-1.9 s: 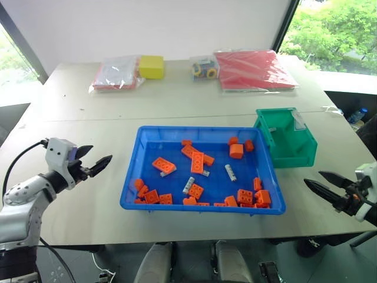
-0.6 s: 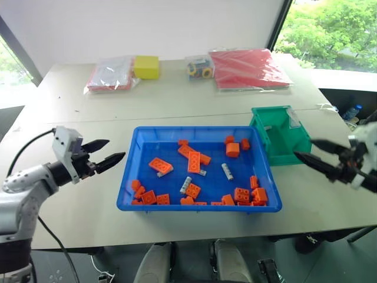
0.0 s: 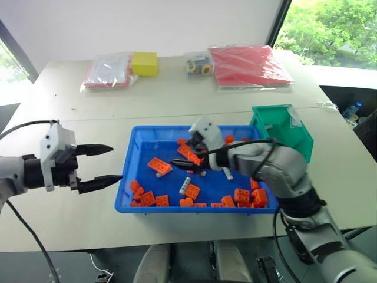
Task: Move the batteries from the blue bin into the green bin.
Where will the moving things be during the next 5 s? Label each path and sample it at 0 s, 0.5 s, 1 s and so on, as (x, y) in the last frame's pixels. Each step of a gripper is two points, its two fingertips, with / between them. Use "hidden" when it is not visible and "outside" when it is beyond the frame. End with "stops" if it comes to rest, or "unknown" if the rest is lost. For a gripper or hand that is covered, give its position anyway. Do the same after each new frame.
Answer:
grey battery: (164, 172) (163, 172) (161, 170) (160, 170) (160, 170) (164, 163) (176, 137) (248, 140) (275, 138) stops
long orange brick: (159, 166) (158, 166) (158, 154) (158, 151) stops
long orange brick: (194, 163) hidden (191, 163) (190, 163) hidden hidden (183, 163) stops
left gripper: (114, 149)/(123, 177) (111, 148)/(121, 176) (112, 139)/(122, 166) (112, 134)/(124, 160) (114, 135)/(125, 163) (118, 137)/(128, 165) (127, 137)/(137, 165) (131, 136)/(143, 160) (132, 136)/(145, 159) (134, 136)/(147, 160) (132, 139)/(145, 162)
right gripper: (183, 143)/(170, 162) (165, 153)/(156, 175) (165, 150)/(160, 161) (159, 140)/(155, 155) (152, 152)/(153, 174) (158, 160)/(162, 178) (175, 133)/(173, 139) (252, 125)/(245, 130) (275, 110)/(257, 119) (217, 143)/(209, 161) (198, 175)/(196, 197)

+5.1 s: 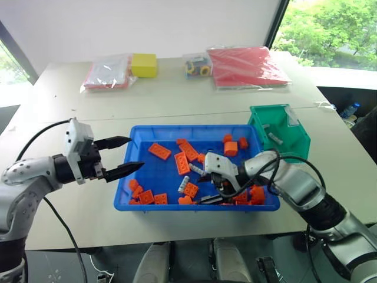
grey battery: (184, 184) (183, 185) (186, 185) (184, 185) (184, 185) (183, 187) (231, 137) (269, 126) hidden (267, 136) (267, 136)
square orange brick: (191, 190) (191, 191) (202, 189) (208, 178) stops
small orange brick: (185, 201) (178, 201) (172, 199) stops
flat orange brick: (199, 204) (193, 204) (187, 203) stops
left gripper: (132, 139)/(145, 163) (128, 132)/(142, 157) (127, 127)/(140, 152) (128, 126)/(141, 150) (127, 126)/(141, 150) (128, 128)/(141, 153) (133, 132)/(146, 158) (148, 134)/(158, 160) (151, 143)/(160, 172) (154, 149)/(161, 180) (156, 146)/(162, 177)
right gripper: (197, 180)/(195, 203) (190, 182)/(189, 200) (197, 179)/(195, 185) (200, 166)/(199, 176) (187, 175)/(192, 192) (184, 181)/(187, 190) (232, 135)/(230, 141) (271, 124)/(267, 127) (235, 130)/(222, 145) (196, 168)/(188, 182) (196, 167)/(193, 172)

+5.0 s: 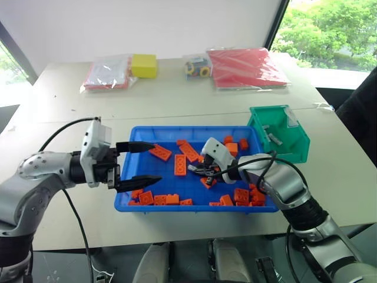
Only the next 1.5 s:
grey battery: (275, 139) (279, 140) (279, 139) (283, 138)
grey battery: (196, 170) (273, 118) (270, 130) (269, 134)
left gripper: (156, 146)/(162, 177) (161, 144)/(167, 175) (163, 142)/(170, 172) (164, 141)/(171, 170)
right gripper: (196, 167)/(193, 172) (273, 117)/(269, 121) (256, 140)/(247, 146) (238, 161)/(222, 171)

